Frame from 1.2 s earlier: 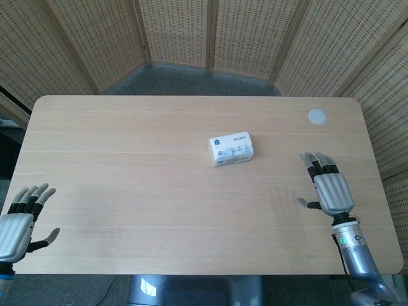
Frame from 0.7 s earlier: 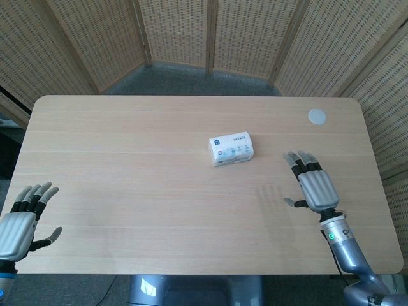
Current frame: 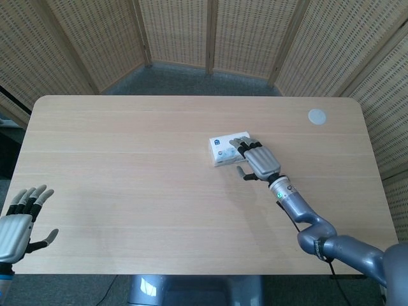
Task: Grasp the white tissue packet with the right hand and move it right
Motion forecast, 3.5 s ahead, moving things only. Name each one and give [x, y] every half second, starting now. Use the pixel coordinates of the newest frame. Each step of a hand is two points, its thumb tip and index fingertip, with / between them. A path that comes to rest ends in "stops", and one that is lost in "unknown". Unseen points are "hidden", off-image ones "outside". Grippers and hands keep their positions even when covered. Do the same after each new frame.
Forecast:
white tissue packet: [231, 149] [231, 148] [249, 162] [257, 168] [257, 168] [256, 168] [256, 168] [251, 150]
right robot hand: [238, 167]/[230, 142] [233, 163]/[226, 140] [252, 173]/[245, 150] [262, 185]/[269, 149] [250, 177]/[258, 145] [249, 175]/[258, 145] [247, 171]/[258, 148] [240, 155]/[252, 127]

